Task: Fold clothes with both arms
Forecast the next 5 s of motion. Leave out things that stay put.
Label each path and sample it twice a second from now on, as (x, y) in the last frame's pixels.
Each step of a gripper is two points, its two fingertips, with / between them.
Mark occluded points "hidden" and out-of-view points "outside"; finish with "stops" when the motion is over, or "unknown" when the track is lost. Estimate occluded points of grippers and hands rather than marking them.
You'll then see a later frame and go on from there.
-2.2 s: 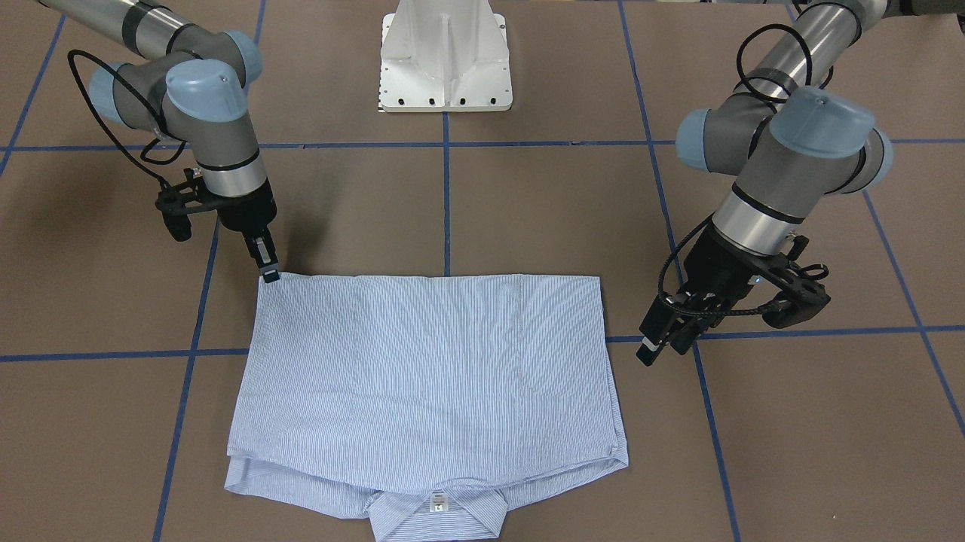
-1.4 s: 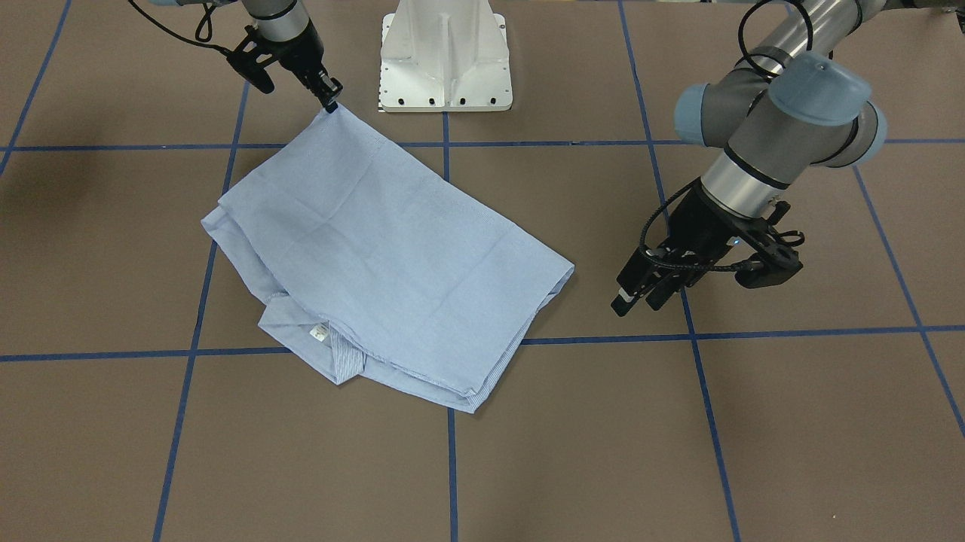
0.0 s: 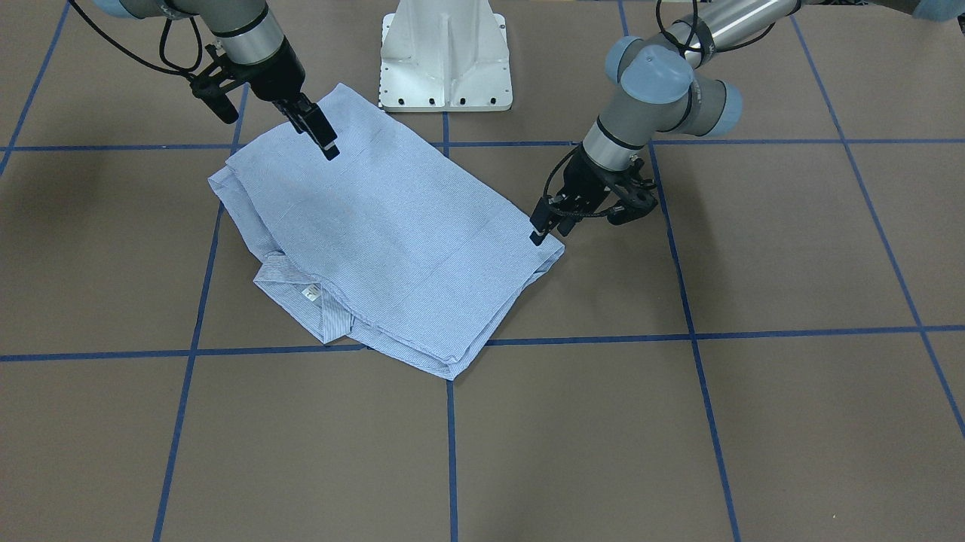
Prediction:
light blue striped shirt: (384, 236) (384, 236) (392, 240) (409, 252) (450, 293) (470, 315) stops
robot's left gripper: (560, 235)/(534, 243) (559, 239)/(538, 246) (554, 246)/(547, 248) (576, 278)/(575, 278) (607, 378)/(607, 378) (612, 438)/(600, 442) (637, 425)/(604, 434) (656, 370)/(625, 374) (660, 345)/(630, 349) stops
robot's right gripper: (335, 157)/(307, 132) (334, 166)/(306, 141) (334, 169)/(306, 143) (334, 169)/(306, 144) (329, 175)/(302, 150) (334, 190)/(308, 165) (376, 181)/(349, 158) (391, 165)/(373, 140) (400, 165)/(386, 137) (403, 170)/(390, 142) (401, 175)/(388, 148)

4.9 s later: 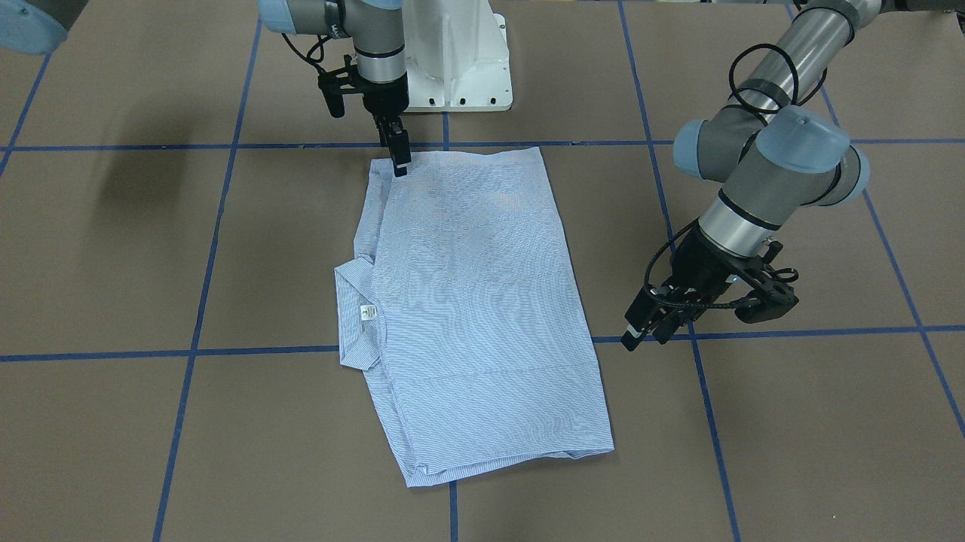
robot's left gripper: (656, 341)/(627, 347) (656, 341)/(627, 346) (657, 340)/(628, 346) (656, 338)/(627, 344) (603, 253)/(579, 258) (556, 175)/(538, 182) (547, 153)/(532, 161) (543, 153)/(533, 164) (538, 155)/(533, 168) (536, 140)/(531, 154) (538, 139)/(533, 154)
robot's right gripper: (402, 174)/(389, 147) (401, 176)/(388, 151) (404, 176)/(394, 155) (401, 166)/(400, 166) (401, 159)/(400, 159) stops

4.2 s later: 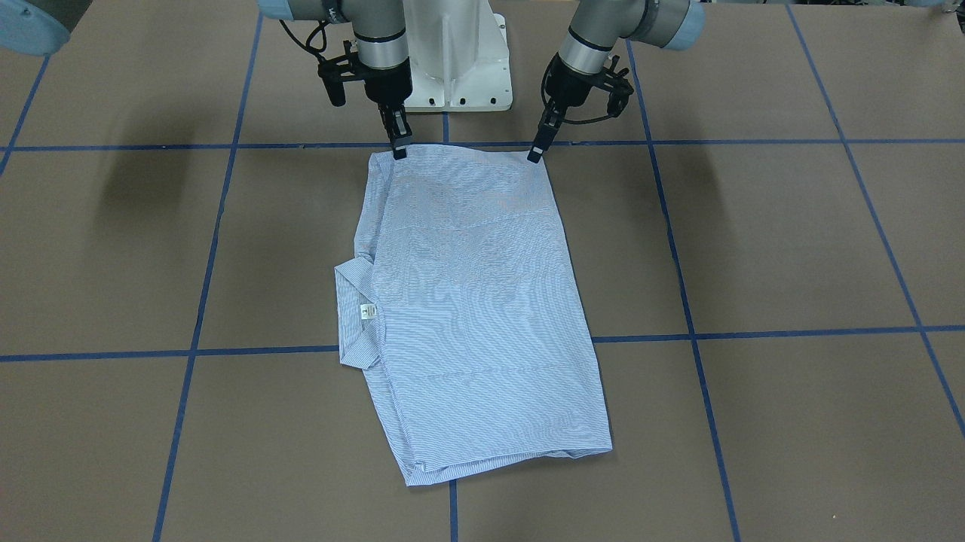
robot's left gripper: (537, 148)/(532, 162) (536, 138)/(531, 153) (539, 139)/(534, 154) (542, 143)/(537, 156) (540, 145)/(535, 157) (539, 147)/(535, 157) (537, 150)/(535, 156) (534, 153)/(534, 153) (529, 143)/(529, 143) (531, 142)/(531, 142) (532, 155)/(531, 155)
robot's right gripper: (401, 157)/(401, 156) (401, 157)/(401, 156) (401, 157)/(401, 156) (400, 156)/(400, 156) (401, 156)/(400, 155) (401, 155)/(400, 155) (400, 153)/(399, 152) (399, 153)/(399, 152) (400, 150)/(399, 150) (391, 161)/(391, 160) (378, 186)/(378, 185)

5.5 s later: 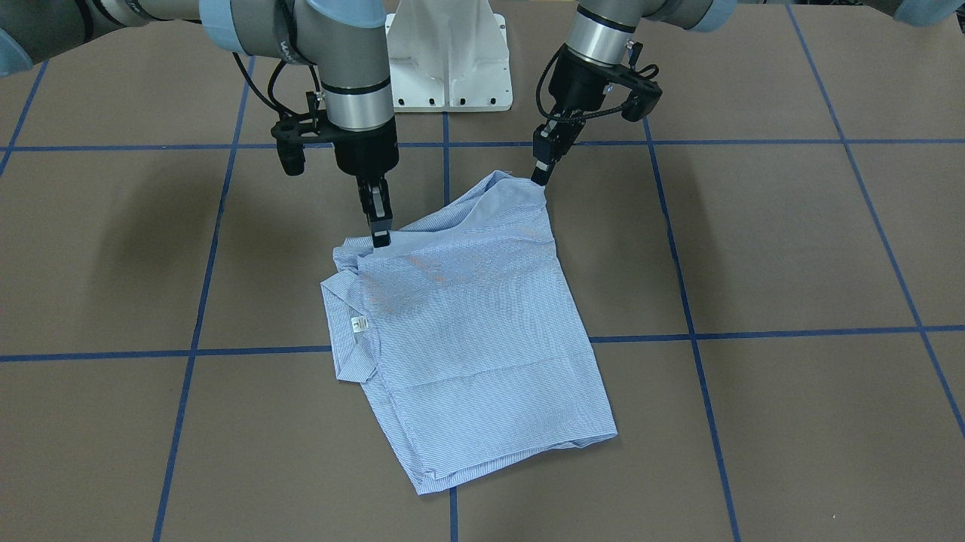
light blue striped shirt: (470, 336) (473, 358) (477, 380) (484, 403) (490, 424) (488, 430) stops
robot's left gripper: (539, 185)/(539, 185) (567, 252)/(567, 252) (584, 314)/(584, 314) (602, 379)/(602, 379) (613, 413)/(612, 414) (607, 446)/(607, 446) (611, 460)/(609, 462) (627, 442)/(611, 469) (646, 343)/(618, 354) (746, 264)/(706, 256) (880, 243)/(834, 227)
robot's right gripper: (383, 247)/(383, 246) (408, 333)/(408, 332) (423, 392)/(423, 391) (423, 414)/(423, 412) (421, 438)/(420, 437) (409, 457)/(409, 456) (409, 483)/(405, 464) (416, 494)/(404, 443) (339, 411)/(313, 363) (175, 323)/(130, 298) outside

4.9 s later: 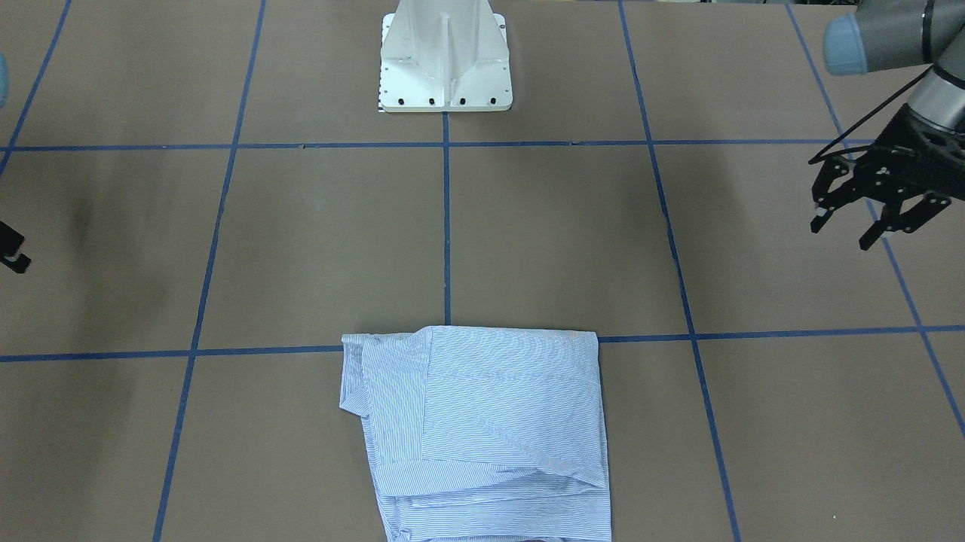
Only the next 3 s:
robot's left gripper: (857, 247)/(812, 231) (948, 227)/(897, 210) outside/(911, 193) outside/(927, 200) outside/(928, 188) outside/(951, 181) outside/(952, 180)
robot's right gripper: (29, 267)/outside outside outside outside outside outside outside

